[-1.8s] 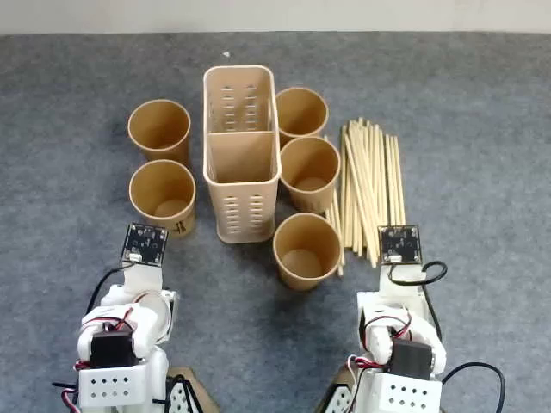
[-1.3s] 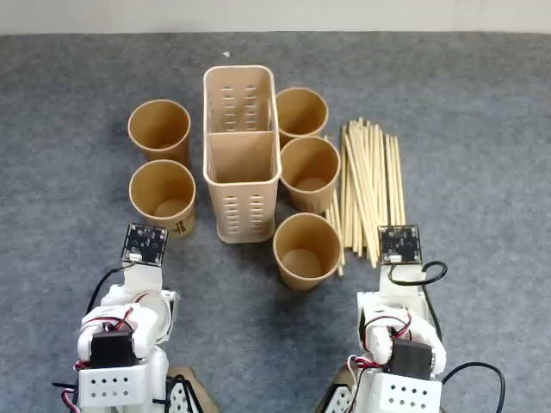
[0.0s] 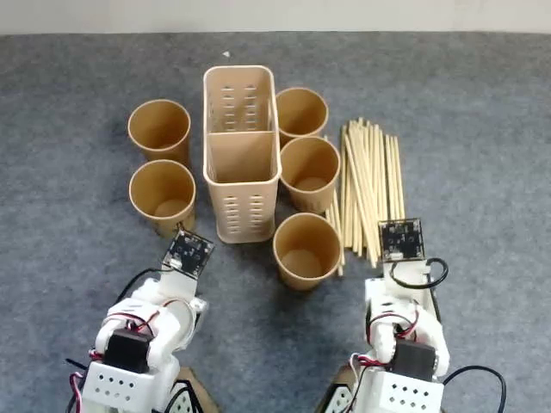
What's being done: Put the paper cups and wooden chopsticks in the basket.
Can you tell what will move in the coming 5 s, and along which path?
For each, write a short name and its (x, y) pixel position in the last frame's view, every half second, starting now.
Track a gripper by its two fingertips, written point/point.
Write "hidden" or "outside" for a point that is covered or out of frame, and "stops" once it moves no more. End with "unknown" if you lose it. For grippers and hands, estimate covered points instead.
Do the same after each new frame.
brown paper cup: (163, 198) (163, 198) (163, 198) (163, 198) (163, 198) (163, 198) (163, 198) (156, 201) (146, 200) (135, 157) (198, 114)
brown paper cup: (307, 251) (301, 251) (296, 251) (290, 251) (297, 251) (303, 251) (305, 251) (302, 254) (327, 248) (361, 203) (356, 165)
left gripper: (182, 293)/(193, 298) (159, 256)/(180, 257) (136, 219)/(167, 216) (114, 182)/(154, 176) (116, 189)/(155, 184) (119, 197)/(156, 193) (124, 201)/(159, 198) (129, 204)/(146, 202) (119, 198)/(128, 197) (93, 156)/(105, 154) (157, 107)/(169, 108)
right gripper: (384, 281)/(395, 280) (363, 269)/(381, 266) (343, 258)/(366, 252) (322, 247)/(351, 238) (327, 241)/(359, 233) (331, 235)/(366, 227) (323, 249)/(355, 238) (321, 255)/(339, 249) (349, 246)/(359, 244) (389, 199)/(401, 197) (387, 161)/(401, 157)

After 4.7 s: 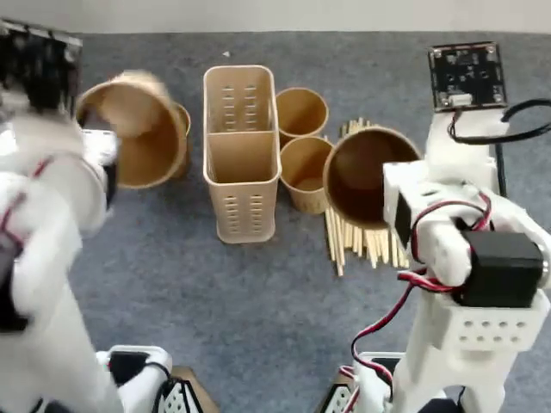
brown paper cup: (131, 129) (242, 103) (241, 105) (236, 102) stops
brown paper cup: (373, 176) (344, 157) (316, 151) (282, 125) (255, 103) (258, 87) (247, 77) (240, 74) (234, 71) (235, 85) (236, 90)
left gripper: (81, 131)/(95, 129) (208, 91)/(218, 95) (209, 102)/(247, 106) (165, 36)/(229, 28) (96, 40)/(156, 26) (96, 62)/(148, 50) (96, 62)/(147, 51) (96, 62)/(147, 51) (96, 63)/(147, 52) (95, 83)/(141, 74) (105, 108)/(146, 101)
right gripper: (405, 172)/(418, 169) (375, 153)/(389, 149) (349, 144)/(362, 138) (308, 116)/(320, 111) (276, 97)/(287, 93) (272, 86)/(284, 82) (265, 75)/(277, 70) (262, 74)/(274, 70) (258, 73)/(270, 69) (266, 79)/(297, 69) (306, 106)/(344, 97)

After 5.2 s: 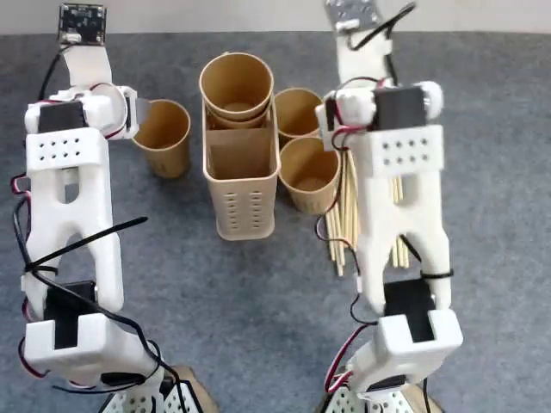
brown paper cup: (160, 138) (160, 138) (151, 134) (113, 76) (242, 60) (245, 71) (237, 82) (236, 87) (235, 89) (233, 91) (231, 92)
brown paper cup: (310, 175) (310, 175) (308, 179) (341, 160) (343, 140) (334, 127) (289, 100) (249, 96) (253, 83) (252, 73) (237, 78)
left gripper: (112, 119)/(152, 113) (129, 138)/(161, 133) (128, 132)/(137, 132) (83, 75)/(93, 73) (198, 50)/(209, 52) (204, 57)/(222, 58) (159, 44)/(208, 37) (90, 32)/(144, 14) (87, 42)/(139, 27) (87, 55)/(138, 42) (101, 70)/(146, 60)
right gripper: (331, 123)/(368, 115) (325, 167)/(354, 159) (324, 176)/(333, 174) (362, 154)/(374, 152) (370, 127)/(383, 124) (361, 116)/(374, 112) (313, 89)/(325, 83) (265, 86)/(277, 81) (253, 80)/(265, 75) (240, 76)/(255, 70) (238, 81)/(266, 70)

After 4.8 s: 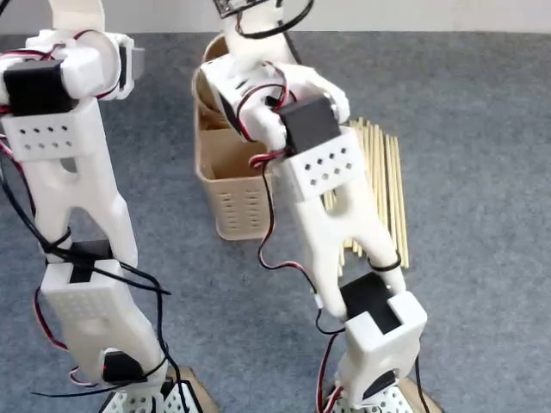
brown paper cup: (238, 74) (236, 84) stops
brown paper cup: (298, 126) (298, 126) (298, 126) (298, 126) (299, 126) (300, 127) (300, 133) (352, 48) (255, 76) (232, 72) (231, 73)
left gripper: (98, 69)/(145, 59) (104, 71)/(149, 63) (150, 96)/(192, 98) (91, 116)/(140, 108) (79, 124)/(126, 114) (79, 127)/(124, 119) (81, 129)/(126, 120) (81, 129)/(126, 120) (74, 130)/(119, 121) (74, 130)/(119, 121) (78, 129)/(123, 121)
right gripper: (230, 81)/(252, 71) (250, 82)/(288, 68) (334, 117)/(366, 111) (328, 107)/(360, 101) (319, 116)/(349, 110) (313, 127)/(337, 122) (314, 130)/(325, 127) (377, 47)/(389, 46) (282, 71)/(294, 66) (257, 71)/(269, 65) (248, 74)/(288, 55)

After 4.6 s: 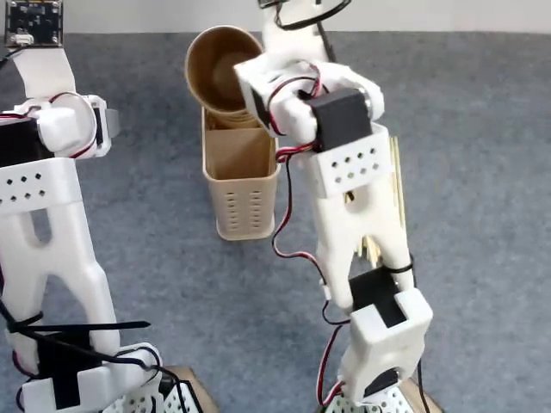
brown paper cup: (236, 101) (235, 101) (234, 100) (234, 99) (236, 100) (236, 100) (236, 100) (236, 100) (237, 105) (240, 132) (231, 138)
brown paper cup: (236, 95) (235, 96) (234, 96) (234, 95) (236, 96) (236, 96) (236, 96) (236, 96) (237, 101) (242, 128) (231, 135)
brown paper cup: (236, 89) (235, 91) (234, 92) (233, 91) (236, 91) (236, 91) (236, 91) (236, 91) (237, 97) (243, 125) (231, 132)
brown paper cup: (236, 86) (235, 87) (234, 87) (232, 86) (236, 87) (236, 87) (236, 88) (236, 88) (237, 93) (244, 121) (232, 128)
brown paper cup: (227, 71) (233, 74) (233, 73) (224, 67) (238, 80) (237, 81) (236, 83) (236, 83) (237, 89) (245, 117) (232, 125)
beige plastic basket: (241, 152) (240, 150) (238, 148) (239, 148) (240, 148) (240, 148) (240, 148) (239, 148) (236, 153) (226, 179) (220, 184)
left gripper: (74, 130)/(119, 121) (79, 129)/(125, 121) (85, 130)/(130, 123) (93, 133)/(138, 128) (116, 115)/(162, 114) (137, 115)/(182, 117) (158, 114)/(203, 121) (178, 122)/(221, 131) (190, 159)/(221, 165) (187, 178)/(199, 182) (175, 176)/(207, 183)
right gripper: (252, 71)/(264, 65) (247, 74)/(294, 53) (239, 73)/(316, 40) (232, 62)/(309, 30) (259, 103)/(325, 71) (291, 157)/(346, 133) (323, 211)/(366, 195) (348, 255)/(382, 246) stops

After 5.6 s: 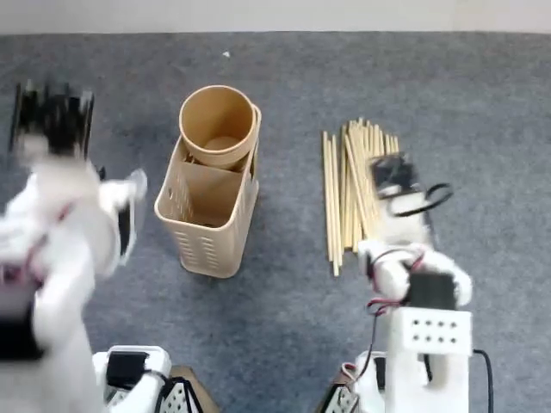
wooden chopstick: (391, 199) (391, 199) (391, 199) (391, 199) (391, 199) (391, 199) (392, 197) (393, 194) (371, 177) (315, 135) (258, 92)
left gripper: (93, 185)/(143, 175) (120, 226)/(147, 216) (114, 230)/(140, 221) (131, 231)/(157, 224) (125, 231)/(152, 224) (118, 231)/(144, 224) (103, 231)/(129, 222) stops
right gripper: (375, 250)/(407, 244) (393, 205)/(418, 207) (385, 205)/(405, 207) (385, 204)/(405, 207) (386, 202)/(406, 205) (388, 200)/(407, 203) (391, 198)/(409, 202) (392, 197)/(408, 200) (368, 185)/(381, 187) (314, 160)/(326, 160) (260, 134)/(271, 132)

